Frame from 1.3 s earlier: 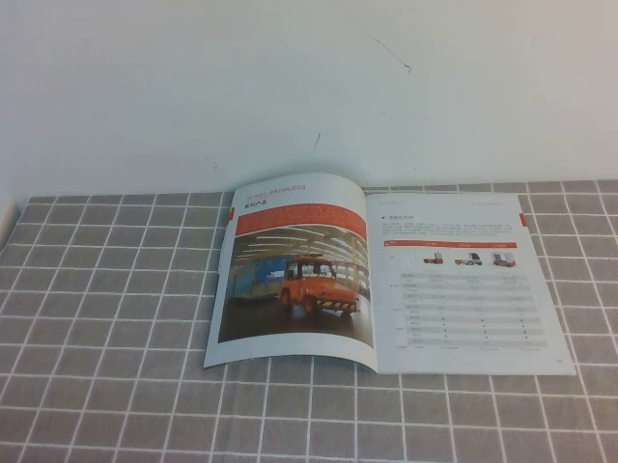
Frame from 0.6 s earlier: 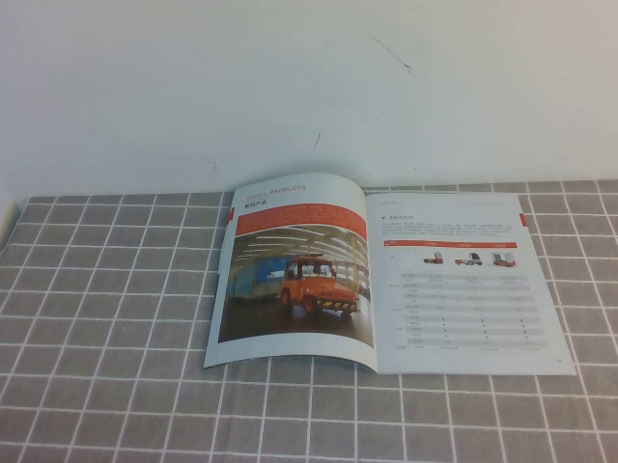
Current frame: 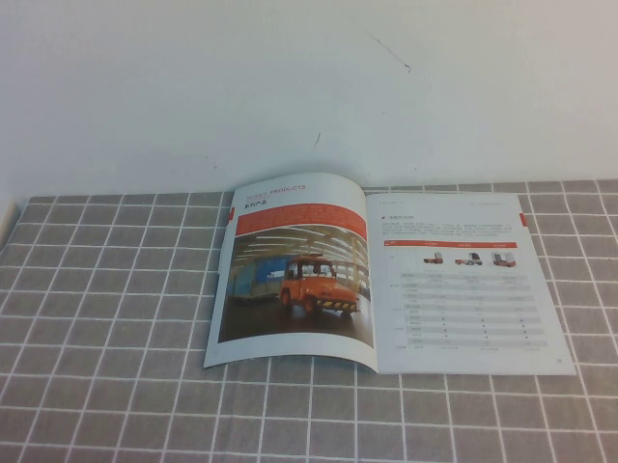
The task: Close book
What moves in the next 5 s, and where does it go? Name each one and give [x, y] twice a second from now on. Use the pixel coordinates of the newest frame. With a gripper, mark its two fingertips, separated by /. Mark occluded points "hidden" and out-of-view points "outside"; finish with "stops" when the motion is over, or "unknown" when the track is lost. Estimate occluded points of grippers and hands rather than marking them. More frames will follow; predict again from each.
logistics brochure book: [381, 277] [381, 277] [381, 277] [381, 277] [381, 277] [381, 277] [381, 276] [383, 274] [418, 268] [455, 259] [458, 269]
left gripper: outside outside outside outside [138, 285]/[139, 304] [196, 259]/[196, 274] [211, 275]/[211, 288] [224, 281]/[224, 294] [311, 279]/[311, 293] [419, 237]/[418, 248] [387, 183]/[389, 194]
right gripper: outside outside outside outside [584, 237]/[590, 254] [524, 295]/[531, 310] [506, 317]/[513, 332] [505, 319]/[512, 334] [503, 318]/[510, 333] [508, 295]/[515, 310] [510, 283]/[519, 299]

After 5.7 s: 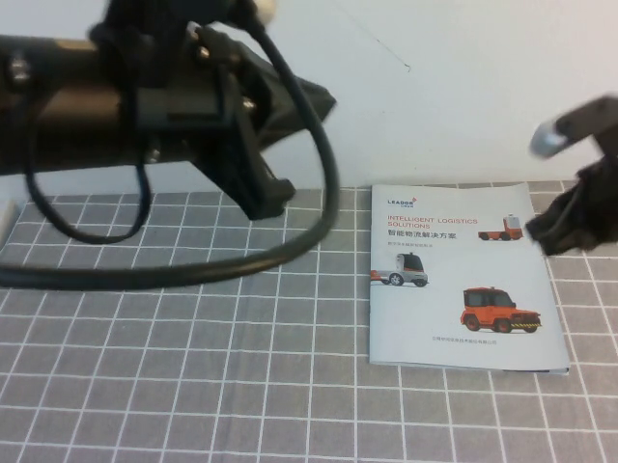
left gripper: [328, 92]/[335, 102] [182, 210]/[190, 224] [80, 357]/[95, 370] [99, 385]/[112, 399] [117, 414]/[130, 428] [67, 411]/[81, 422] [21, 421]/[35, 430] [0, 429]/[8, 436] outside outside outside

